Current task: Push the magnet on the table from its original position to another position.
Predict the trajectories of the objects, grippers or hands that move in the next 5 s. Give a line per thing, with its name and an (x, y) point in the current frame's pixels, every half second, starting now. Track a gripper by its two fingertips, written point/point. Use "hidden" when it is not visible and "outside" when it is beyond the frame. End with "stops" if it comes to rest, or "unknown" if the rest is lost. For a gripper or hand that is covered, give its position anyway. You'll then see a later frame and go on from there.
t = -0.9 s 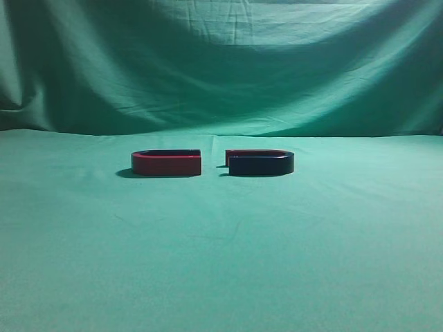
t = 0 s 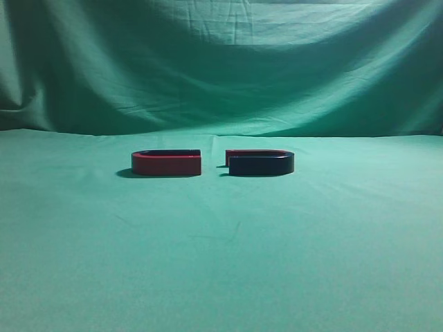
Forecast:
red and dark blue horseshoe magnet: (260, 163) (260, 163) (260, 163) (260, 163) (260, 163) (254, 163) (238, 163) (233, 163) stops
robot's right gripper: outside outside outside outside (363, 100)/(363, 100) (307, 152)/(307, 152) (278, 162)/(278, 162) (278, 109)/(278, 109) outside outside outside

